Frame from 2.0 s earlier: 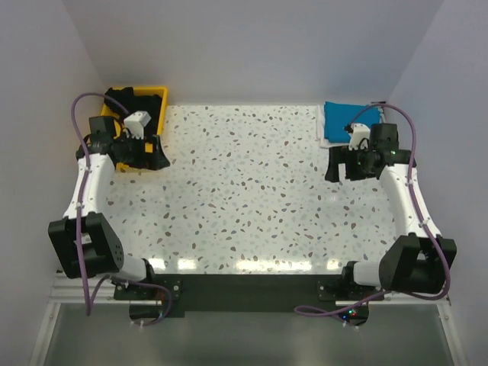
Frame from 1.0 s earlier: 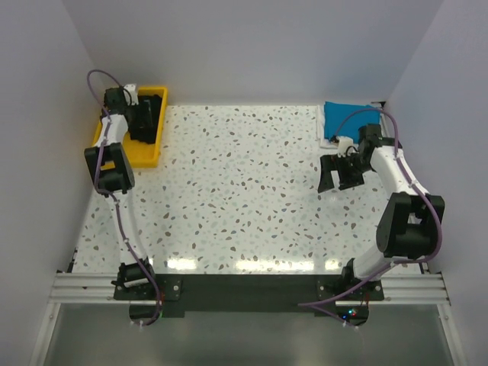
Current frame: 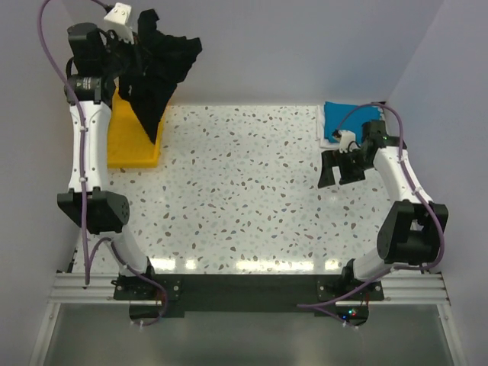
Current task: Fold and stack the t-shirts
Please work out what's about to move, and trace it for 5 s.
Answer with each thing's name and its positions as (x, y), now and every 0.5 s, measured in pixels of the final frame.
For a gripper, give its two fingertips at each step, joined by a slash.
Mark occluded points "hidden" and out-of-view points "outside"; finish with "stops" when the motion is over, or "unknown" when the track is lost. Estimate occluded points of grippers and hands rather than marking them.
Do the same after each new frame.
black t-shirt: (156, 70) (198, 103) (215, 102) (234, 89) (234, 164) (227, 191) (227, 192) (228, 192) (242, 204) (243, 210) (244, 212)
robot's left gripper: (150, 55)/(151, 55) (183, 73)/(183, 74) (201, 65)/(201, 66) (235, 48)/(236, 49) (194, 155)/(199, 169) (185, 182)/(192, 201) (193, 161)/(204, 176) (220, 187)/(220, 187) (228, 234)/(224, 247) (208, 173)/(214, 185) (188, 192)/(197, 202)
robot's right gripper: (319, 186)/(339, 183) (321, 173)/(341, 169) (323, 156)/(344, 150) (322, 169)/(344, 165) (322, 167)/(342, 161) (287, 180)/(304, 170) (273, 161)/(288, 154) (278, 161)/(278, 161) (293, 172)/(293, 172) (298, 181)/(298, 181) (301, 185)/(301, 185)

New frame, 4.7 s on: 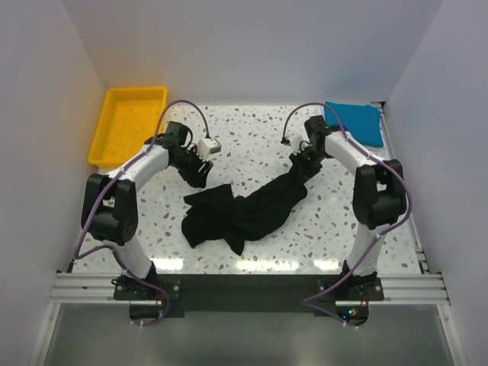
black t-shirt: (244, 211) (244, 212) (244, 212) (243, 211) (240, 194) (240, 166) (243, 163) (249, 179) (255, 196) stops
robot's left gripper: (199, 177)/(206, 186) (185, 194)/(194, 202) (184, 188)/(191, 194) (187, 193)/(187, 193) (174, 143)/(174, 143) (159, 128)/(159, 128) (151, 117)/(151, 117) (153, 129)/(153, 129) (234, 196)/(238, 211) (211, 164)/(216, 183) (244, 203)/(233, 217)
robot's right gripper: (300, 184)/(300, 184) (301, 186)/(301, 186) (301, 186)/(301, 186) (301, 187)/(301, 187) (306, 190)/(306, 190) (320, 175)/(320, 175) (332, 152)/(332, 152) (338, 160)/(338, 160) (335, 188)/(335, 188) (337, 196)/(337, 196) (336, 197)/(336, 197)

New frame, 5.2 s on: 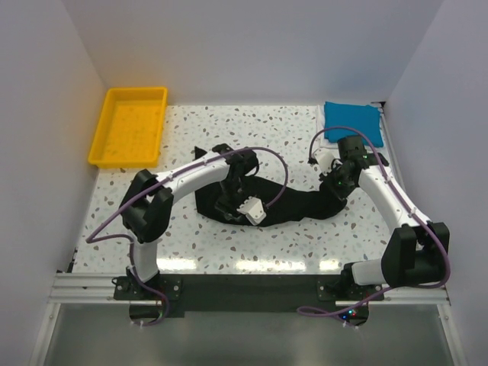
black t-shirt: (255, 198) (255, 198) (255, 171) (257, 171) (250, 169) (235, 111) (244, 112) (249, 150) (249, 189) (236, 202) (238, 201)
robot's left gripper: (239, 210)/(230, 220) (230, 214)/(230, 214) (181, 123)/(181, 123) (146, 135)/(146, 135) (151, 110)/(151, 110) (127, 39)/(127, 39) (86, 56)/(86, 56) (135, 86)/(135, 86) (169, 196)/(178, 222) (176, 189)/(183, 200) (175, 185)/(182, 194)
robot's right gripper: (335, 197)/(335, 197) (335, 197)/(335, 197) (336, 158)/(336, 158) (356, 154)/(356, 154) (334, 144)/(334, 144) (360, 79)/(360, 79) (385, 95)/(385, 95) (366, 36)/(366, 36) (238, 136)/(246, 111) (294, 177)/(302, 159) (315, 208)/(322, 199)

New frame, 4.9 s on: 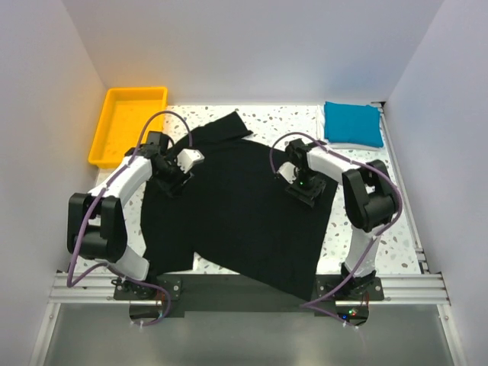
black t-shirt: (236, 202) (254, 191) (257, 191) (254, 196) (249, 208) (248, 212) (248, 212) (246, 209) (242, 205) (243, 200) (245, 194)
robot's left gripper: (175, 186)/(182, 194) (176, 174)/(183, 183) (191, 142)/(198, 146) (186, 162)/(190, 165) (173, 176)/(180, 181) (195, 141)/(201, 145) (196, 142)/(201, 145) (189, 141)/(192, 142) (174, 140)/(176, 141) (173, 134)/(176, 136) (176, 133)/(187, 141)
robot's right gripper: (312, 208)/(318, 199) (337, 175)/(344, 166) (336, 176)/(347, 165) (340, 205)/(345, 199) (339, 236)/(342, 231) (328, 183)/(332, 179) (324, 167)/(327, 165) (325, 164)/(327, 163) (312, 157)/(315, 155) (310, 140)/(313, 137) (305, 144)/(322, 132)

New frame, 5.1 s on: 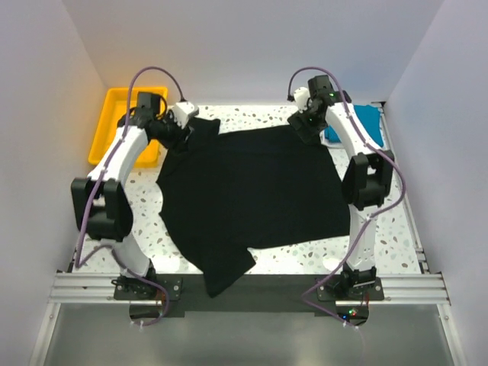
black t-shirt: (246, 193) (245, 191) (238, 183) stops
robot's left gripper: (179, 140)/(189, 150) (175, 221)/(178, 229) (161, 182)/(166, 190) (180, 209)/(182, 222) (194, 244)/(193, 255) (222, 231)/(221, 231) (201, 245)/(198, 260) (200, 248)/(200, 248) (206, 243)/(203, 256) (206, 253)/(206, 253) (232, 238)/(229, 248)
robot's right gripper: (304, 142)/(320, 129) (326, 212)/(330, 205) (324, 211)/(328, 206) (326, 220)/(330, 214) (327, 226)/(330, 221) stops

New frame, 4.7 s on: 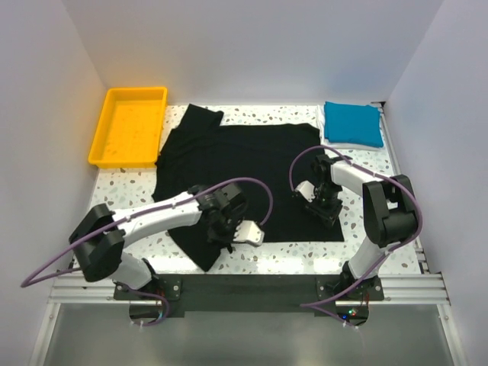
robot's left gripper: (225, 243)/(225, 243) (221, 241)/(218, 253) (206, 253)/(201, 267) (200, 255)/(200, 255) (193, 254)/(191, 260) (194, 248)/(189, 263) (195, 248)/(187, 268) (193, 251)/(188, 262) (190, 249)/(190, 249) (184, 230)/(184, 230) (177, 236)/(177, 236)
robot's right gripper: (329, 229)/(331, 225) (330, 227)/(333, 223) (339, 234)/(340, 231) (339, 237)/(341, 228) (334, 244)/(335, 235) (340, 238)/(340, 235) (341, 234)/(341, 234) (341, 234)/(341, 234) (338, 233)/(338, 233) (343, 227)/(343, 227) (345, 230)/(345, 230)

